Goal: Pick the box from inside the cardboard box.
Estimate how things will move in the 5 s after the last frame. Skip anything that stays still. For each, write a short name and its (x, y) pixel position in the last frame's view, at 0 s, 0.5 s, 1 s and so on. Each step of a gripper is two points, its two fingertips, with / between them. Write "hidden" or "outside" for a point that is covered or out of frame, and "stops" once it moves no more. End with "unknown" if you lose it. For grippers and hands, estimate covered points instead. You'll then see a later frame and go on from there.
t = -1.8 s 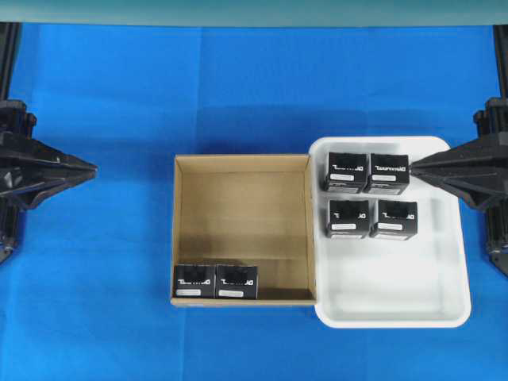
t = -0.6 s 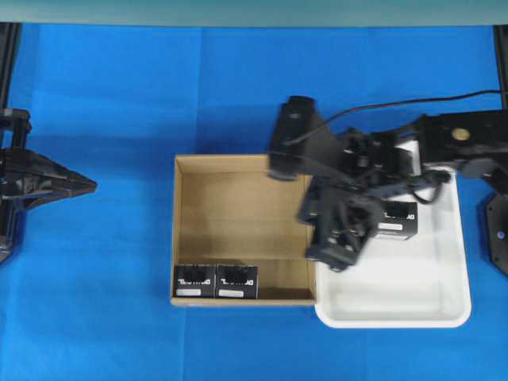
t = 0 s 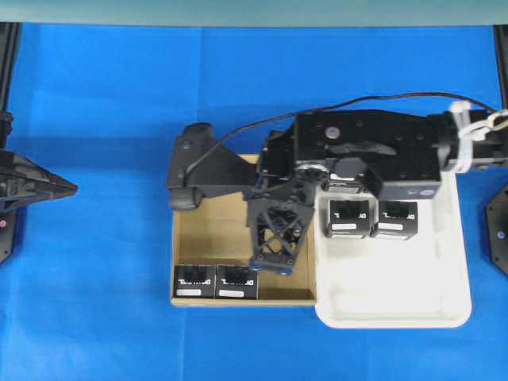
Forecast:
small black box with white label: (237, 282) (237, 282) (237, 282) (237, 282) (237, 282) (237, 282) (237, 282) (238, 274) (241, 255) (245, 235) (248, 221)
robot's right gripper: (264, 230)/(264, 229) (244, 234)/(245, 221) (237, 274)/(240, 219) (236, 286)/(238, 237) (222, 295)/(226, 247) (225, 305)/(228, 256) (227, 305)/(231, 257) (230, 300)/(235, 253) (233, 271)/(240, 225) (240, 237)/(246, 192) (242, 229)/(247, 185)

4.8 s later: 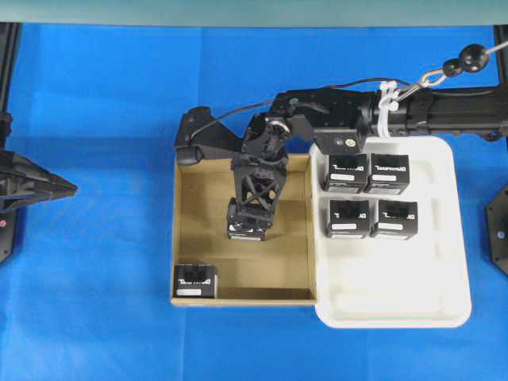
small black box with white label: (247, 222) (249, 219) (251, 217) (251, 217) (251, 217) (251, 217) (251, 217) (251, 217) (251, 217) (251, 211) (271, 186)
robot's right gripper: (242, 230)/(248, 186) (239, 223)/(244, 175) (248, 199)/(245, 140) (258, 185)/(256, 125) (255, 211)/(250, 156) (251, 233)/(248, 181) (249, 242)/(246, 192) (249, 246)/(247, 198) (249, 240)/(248, 210) (248, 239)/(247, 207) (266, 208)/(263, 170)

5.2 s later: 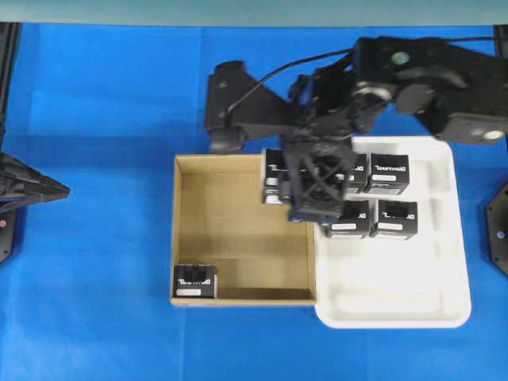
small black box with white label: (285, 177) (333, 208) (368, 238) (355, 261) (353, 266) stops
robot's right gripper: (285, 205)/(284, 167) (344, 209)/(343, 168) (373, 267)/(371, 229) (354, 286)/(352, 253) (353, 297)/(350, 265) (349, 293)/(347, 261) (349, 298)/(347, 248) (349, 295)/(346, 242) (364, 259)/(364, 202) (396, 247)/(393, 186) unknown

